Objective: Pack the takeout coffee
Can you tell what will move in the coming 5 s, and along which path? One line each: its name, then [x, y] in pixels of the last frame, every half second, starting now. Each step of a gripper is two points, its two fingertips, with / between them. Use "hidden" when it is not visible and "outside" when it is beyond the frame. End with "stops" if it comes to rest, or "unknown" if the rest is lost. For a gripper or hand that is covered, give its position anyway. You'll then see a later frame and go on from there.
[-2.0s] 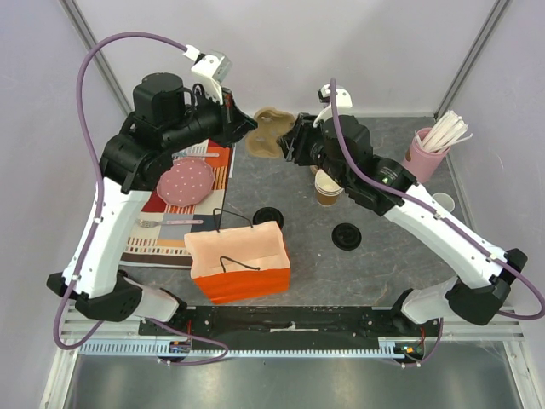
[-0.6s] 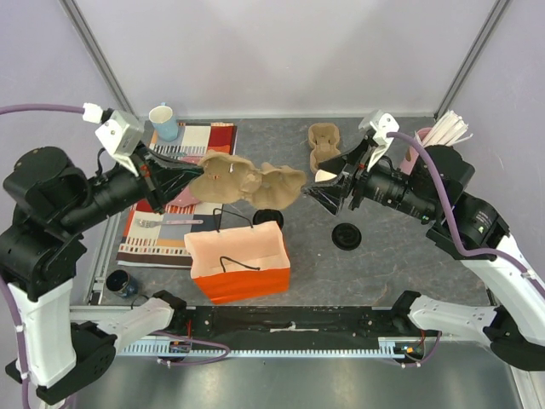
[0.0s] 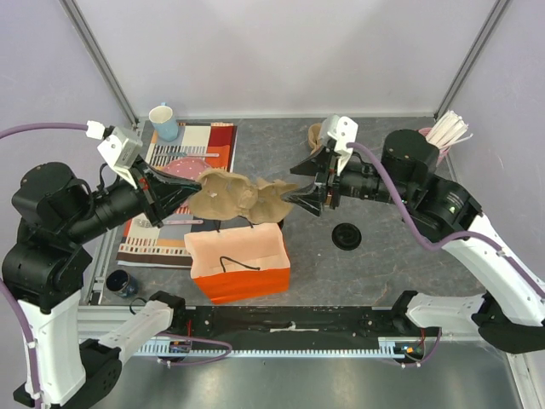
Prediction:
brown pulp cup carrier: [241, 197] [238, 202] [242, 201] [247, 210] [246, 224] [241, 235] [238, 239] [242, 235] [259, 225] [279, 213] [302, 212]
orange paper bag: [239, 262] [239, 262] [239, 262] [239, 262] [239, 262] [239, 262] [239, 262] [247, 260] [262, 261] [283, 256] [307, 253]
robot's left gripper: [202, 182]/[202, 182] [200, 188]/[200, 188] [202, 186]/[202, 186] [190, 181]/[201, 190] [177, 186]/[200, 198] [204, 214]/[216, 226] [204, 217]/[214, 232] [215, 235]/[215, 235] [229, 238]/[229, 238] [254, 225]/[254, 225] [277, 228]/[277, 228]
robot's right gripper: [282, 194]/[290, 170] [273, 190]/[276, 176] [267, 188]/[267, 185] [272, 193]/[272, 193] [270, 213]/[270, 213] [258, 215]/[258, 215] [252, 219]/[252, 219] [257, 215]/[257, 215] [279, 208]/[279, 208] [304, 195]/[304, 195] [325, 195]/[325, 195]

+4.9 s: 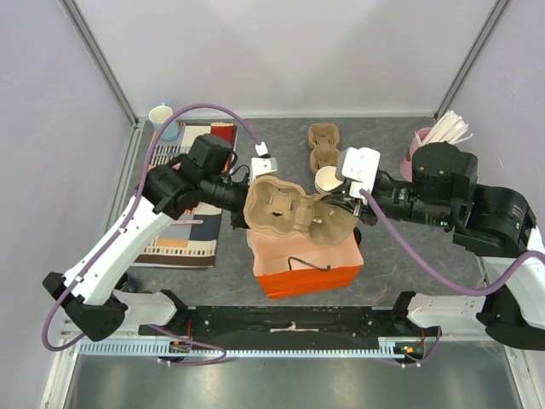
brown pulp cup carrier: [300, 211] [317, 214] [323, 222] [329, 231] [328, 234] [333, 236] [340, 237] [332, 241] [326, 237] [319, 236] [318, 234]
orange paper bag: [305, 254] [328, 246] [328, 243] [328, 240] [330, 240] [331, 239] [332, 239] [328, 236] [324, 239] stops
robot's left gripper: [275, 227]/[275, 227] [299, 220]/[299, 220] [306, 214]/[306, 214] [308, 211]/[308, 211] [310, 208]/[310, 208] [308, 210]/[308, 210] stops
robot's right gripper: [324, 194]/[324, 194] [339, 201]/[339, 201] [348, 213]/[348, 213] [352, 219]/[352, 219] [344, 224]/[344, 224] [354, 229]/[354, 229] [359, 226]/[359, 226] [349, 232]/[349, 232] [338, 223]/[338, 223] [327, 220]/[327, 220] [327, 218]/[327, 218]

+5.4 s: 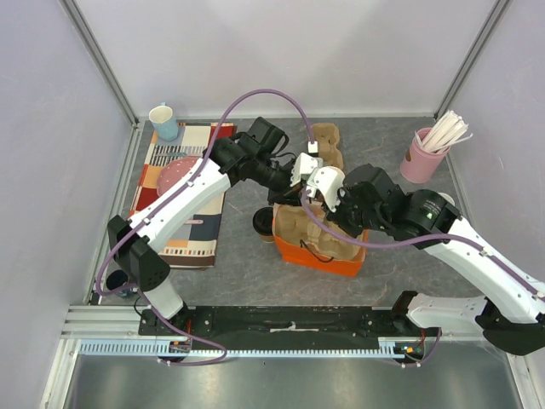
brown pulp cup carrier: [318, 233] [330, 242] [329, 245] [324, 247] [319, 248] [322, 243] [315, 240] [322, 238] [329, 236] [332, 230] [332, 226]
orange paper bag: [320, 239] [326, 239] [324, 239] [319, 242] [315, 243] [321, 238] [313, 240] [320, 237] [328, 234] [331, 227] [332, 221]
robot's left gripper: [303, 206]/[303, 206] [308, 201]/[308, 201] [310, 200]/[310, 200] [311, 197]/[311, 197] [310, 193]/[310, 193] [311, 190]/[311, 190] [308, 200]/[308, 200] [310, 202]/[310, 202] [311, 201]/[311, 203] [312, 187]/[312, 206] [310, 176]/[312, 205]
robot's right gripper: [335, 218]/[335, 218] [349, 238]/[349, 238] [336, 235]/[336, 235] [331, 240]/[331, 240] [330, 243]/[331, 243] [324, 252]/[339, 232] [316, 239]/[336, 216] [313, 234]/[333, 211] [314, 233]/[334, 210] [313, 229]/[334, 206] [312, 226]/[333, 203]

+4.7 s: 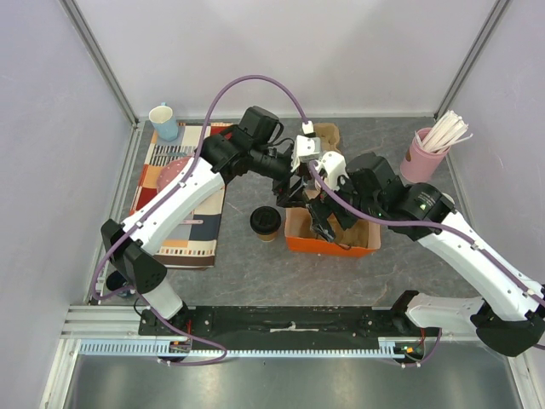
orange paper bag: [332, 224] [331, 220] [331, 218] [330, 216] [332, 214] [336, 216] [332, 213] stops
robot's left gripper: [312, 181]/[312, 206] [309, 176]/[311, 204] [309, 168]/[314, 197] [309, 174]/[311, 182] [310, 179]/[310, 179] [310, 181]/[310, 181] [310, 178]/[312, 186] [308, 158]/[317, 184] [297, 150]/[308, 175] [242, 159]/[257, 182] [253, 212]/[253, 228]
robot's right gripper: [312, 227]/[333, 204] [312, 226]/[333, 203] [314, 216]/[337, 195] [316, 211]/[338, 192] [322, 224]/[341, 201] [330, 218]/[350, 193] [331, 201]/[356, 179] [332, 192]/[358, 170] [327, 174]/[355, 152] [331, 177]/[358, 151] [329, 185]/[354, 159]

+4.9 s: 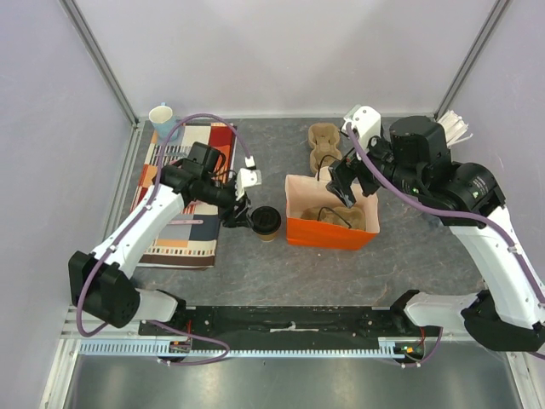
orange paper bag: [332, 213] [332, 213] [332, 213] [332, 213] [332, 213] [332, 213] [332, 213] [332, 213] [332, 213] [332, 213] [328, 231]
coffee cup with black lid: [266, 223] [266, 223] [266, 223] [266, 223] [260, 220] [251, 218] [246, 220] [244, 219] [246, 207] [248, 196] [251, 189]
robot's left gripper: [251, 209]/[253, 225] [265, 223]/[262, 236] [265, 224]/[263, 232] [264, 230]/[264, 230] [261, 226]/[261, 226] [247, 219]/[247, 219] [245, 223]/[245, 223] [246, 220]/[246, 220] [254, 199]/[254, 199] [255, 187]/[255, 187] [254, 187]/[254, 187]
robot's right gripper: [329, 185]/[354, 159] [333, 190]/[357, 163] [332, 192]/[356, 166] [331, 193]/[355, 166] [333, 211]/[350, 178] [335, 232]/[351, 204] [333, 232]/[351, 206] [329, 232]/[345, 202] [320, 218]/[329, 183] [298, 221]/[305, 191] [299, 211]/[308, 179]

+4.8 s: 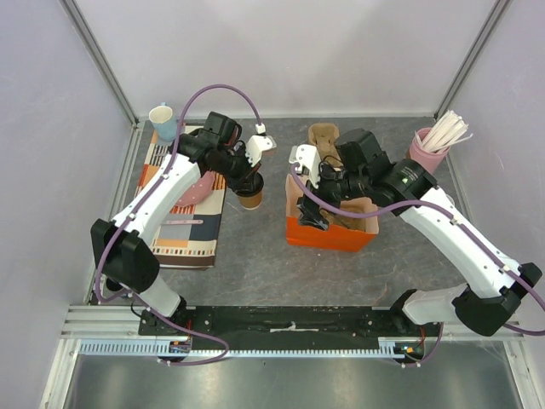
brown pulp cup carrier: [333, 224] hidden [321, 272] [321, 272] [321, 272] [322, 273] [322, 273] [314, 264] [304, 254] [292, 251] [293, 255]
orange paper bag: [332, 213] [322, 256] [322, 260] [321, 260] [321, 262] [321, 263] [321, 263] [313, 258] [303, 252] [294, 248] [293, 248]
coffee cup with black lid: [249, 190] [253, 187] [251, 185] [247, 188] [245, 189] [242, 188] [243, 185] [243, 184] [242, 182] [241, 181] [241, 194]
robot's left gripper: [254, 188]/[254, 188] [258, 186]/[258, 186] [255, 184]/[255, 184] [251, 188]/[251, 188] [250, 188]/[250, 188] [246, 187]/[246, 187] [248, 184]/[248, 184] [249, 184]/[249, 184] [247, 179]/[247, 179] stops
robot's right gripper: [299, 221]/[306, 191] [303, 199]/[315, 166] [305, 202]/[317, 168] [305, 188]/[325, 160] [330, 222]/[351, 197] [336, 239]/[351, 210] [336, 238]/[341, 223] [337, 231]/[337, 231] [324, 212]/[324, 212] [314, 221]/[314, 221] [309, 222]/[309, 222]

